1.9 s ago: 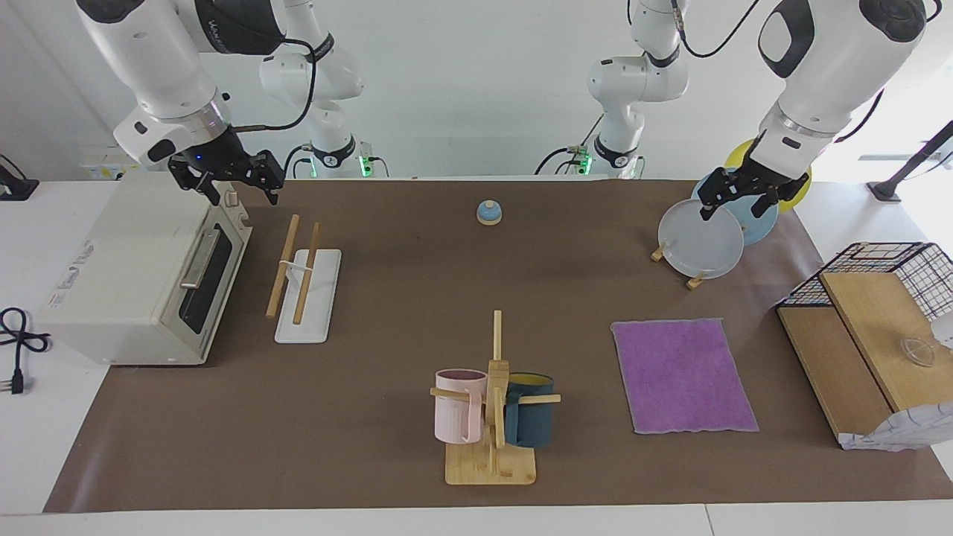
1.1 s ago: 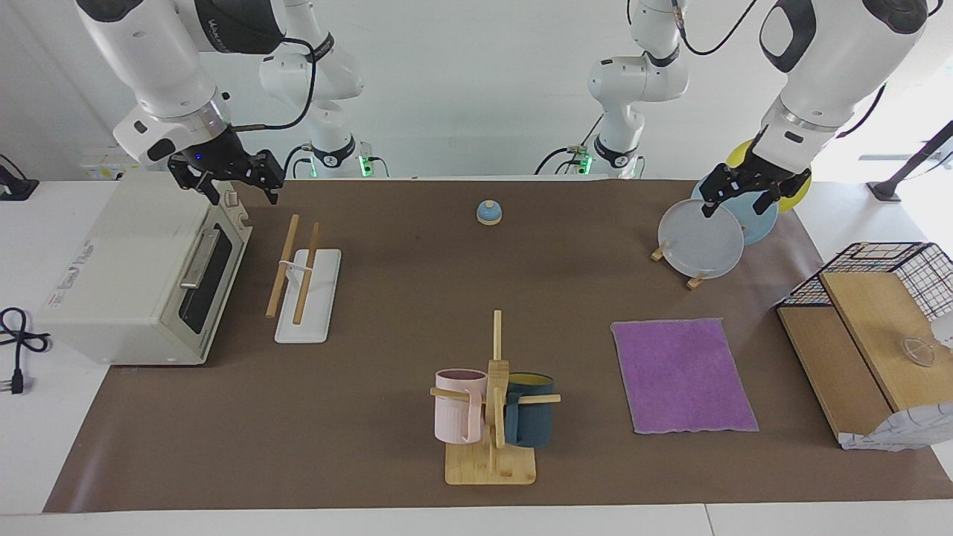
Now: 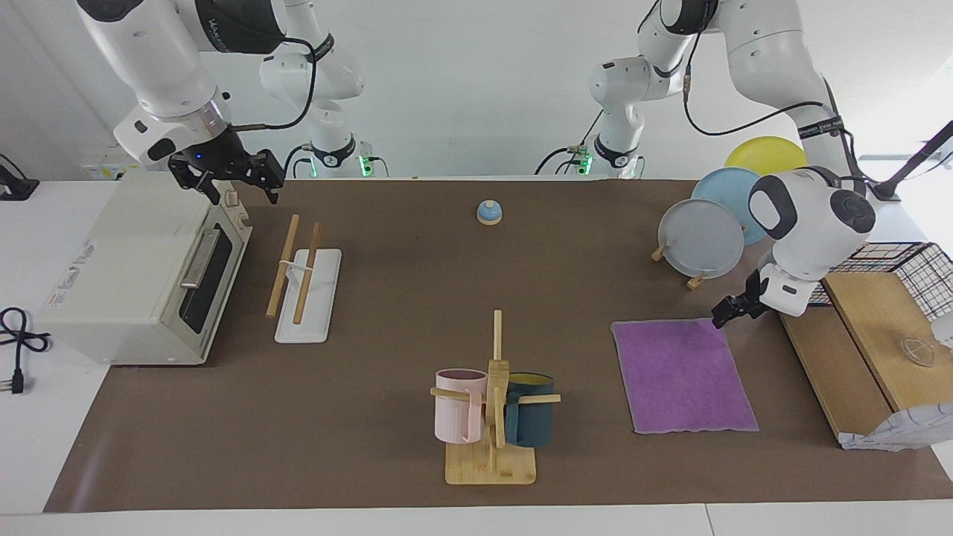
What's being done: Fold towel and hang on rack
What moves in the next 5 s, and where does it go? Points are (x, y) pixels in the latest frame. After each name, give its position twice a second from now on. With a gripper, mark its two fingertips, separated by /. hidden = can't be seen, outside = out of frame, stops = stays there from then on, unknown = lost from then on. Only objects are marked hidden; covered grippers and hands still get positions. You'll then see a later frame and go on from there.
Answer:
purple and gray towel: (683, 375) (683, 375) (683, 375) (683, 375) (683, 375) (673, 377) (649, 374) stops
robot's left gripper: (714, 331)/(743, 322) (712, 334)/(732, 326) (712, 334)/(728, 329) (718, 333)/(718, 332) (718, 334)/(719, 333) (688, 332)/(688, 332) (621, 324)/(628, 325) (647, 316)/(684, 319) (659, 328)/(693, 330) (646, 337)/(679, 339) (642, 344)/(672, 346)

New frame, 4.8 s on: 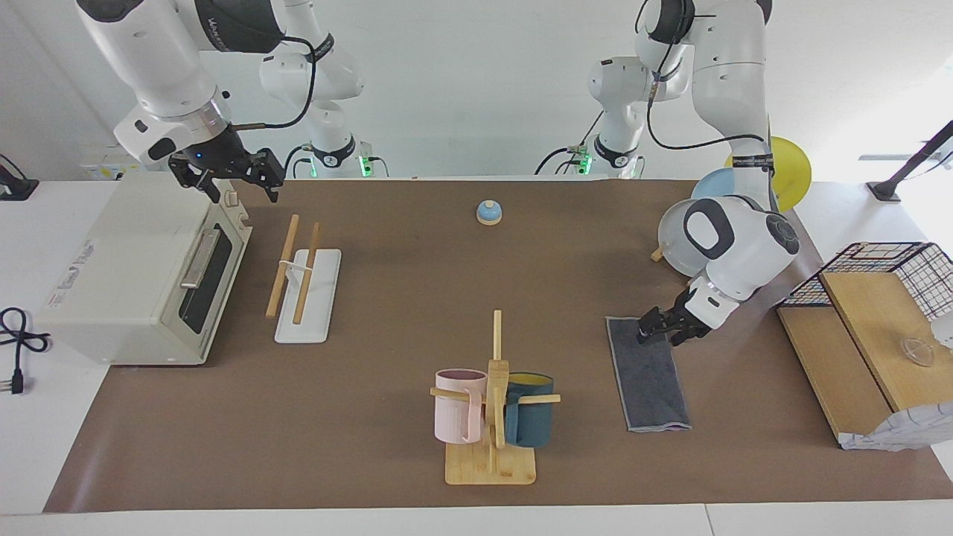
purple and gray towel: (648, 374) (648, 374) (648, 374) (648, 375) (651, 373) (648, 349) (603, 299) (549, 262) (517, 250) (506, 247) (508, 247)
robot's left gripper: (641, 342)/(673, 345) (644, 348)/(672, 351) (649, 352)/(666, 354) (654, 354)/(657, 354) (657, 352)/(659, 352) (643, 324)/(645, 323) (597, 288)/(597, 285) (566, 252)/(564, 249) (524, 241)/(522, 237) stops
robot's right gripper: (219, 199)/(273, 198) (219, 198)/(273, 197) (219, 197)/(273, 197) (220, 197)/(274, 197) (224, 197)/(277, 196) (244, 195)/(294, 192) (298, 187)/(334, 195) (398, 183)/(410, 205) (469, 183)/(474, 206) (492, 208)/(496, 231) (498, 224)/(501, 242)

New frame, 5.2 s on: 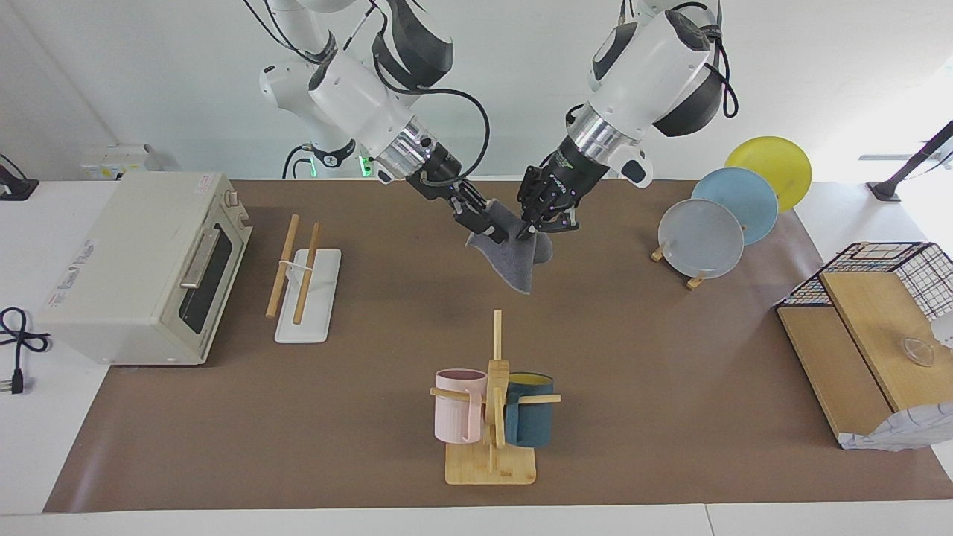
purple and gray towel: (509, 247) (508, 249) (502, 251) (468, 264) (423, 282) (369, 284) (316, 282) (290, 277) (291, 277) (291, 276) (299, 277)
robot's left gripper: (521, 239)/(519, 236) (514, 235)/(512, 231) (519, 242)/(507, 218) (545, 254)/(531, 217) (626, 270)/(621, 238) (710, 267)/(718, 246) (730, 250)/(767, 238) (723, 216)/(768, 210) (715, 214)/(761, 209) stops
robot's right gripper: (500, 230)/(503, 241) (502, 236)/(502, 237) (503, 236)/(503, 236) (461, 246)/(462, 246) (413, 260)/(414, 260) (342, 268)/(343, 268) (289, 263)/(290, 263) (254, 260)/(255, 260) (252, 259)/(253, 259) (247, 258)/(249, 258) (233, 258)/(261, 254)

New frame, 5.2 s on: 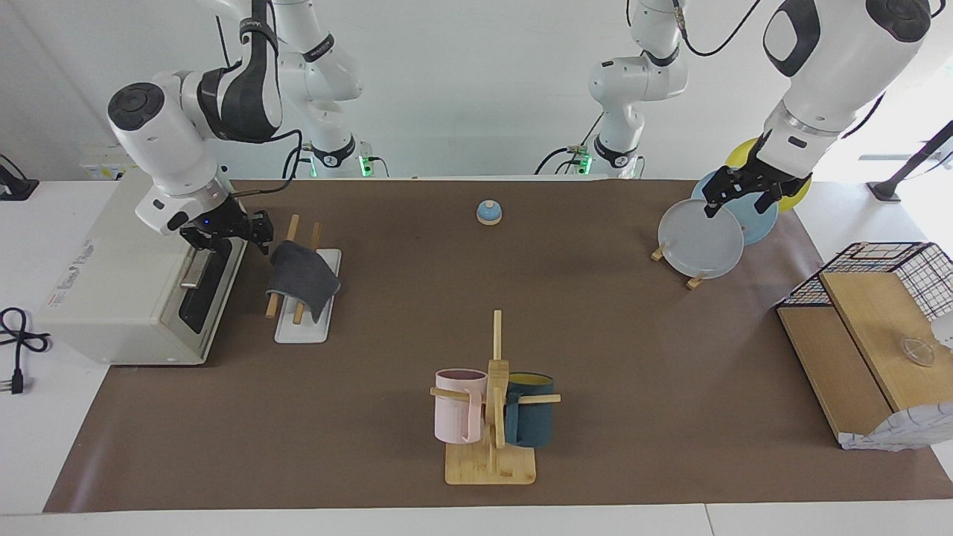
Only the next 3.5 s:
robot's right gripper: (224, 255)/(264, 250) (203, 228)/(255, 221) (198, 202)/(251, 198) (196, 205)/(251, 203) stops

